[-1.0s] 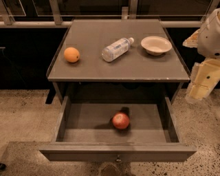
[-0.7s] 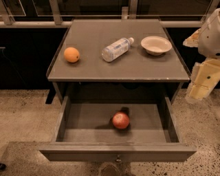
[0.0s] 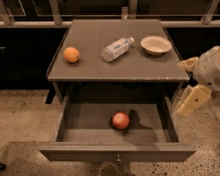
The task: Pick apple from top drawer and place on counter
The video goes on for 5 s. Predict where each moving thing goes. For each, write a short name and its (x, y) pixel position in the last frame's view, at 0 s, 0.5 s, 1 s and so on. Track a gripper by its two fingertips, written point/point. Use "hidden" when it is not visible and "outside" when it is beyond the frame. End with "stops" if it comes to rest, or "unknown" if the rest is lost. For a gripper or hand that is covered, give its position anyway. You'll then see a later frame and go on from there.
robot gripper: (177, 115)/(178, 65) (158, 126)/(169, 84) (156, 124)/(169, 83) (147, 130)/(162, 94) (137, 136)/(155, 105) (124, 135)/(142, 106) (113, 133)/(130, 106) (108, 130)/(123, 106) (108, 124)/(117, 110) (109, 123)/(117, 111) (109, 122)/(117, 111)

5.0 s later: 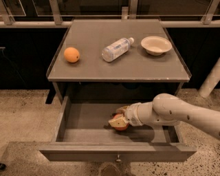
red apple: (121, 122) (121, 123) (123, 123) (141, 114) (160, 105) (170, 98) (166, 94) (158, 76) (151, 61) (145, 58) (139, 58)
robot gripper: (109, 122)/(117, 111) (110, 122)/(117, 111) (112, 122)/(119, 112) (133, 112)/(139, 101) (154, 103)/(158, 91) (166, 95)/(169, 83) (163, 92)/(165, 80) (153, 74)/(156, 62) (145, 59)/(147, 46) (138, 57)/(140, 45) (133, 57)/(134, 46)

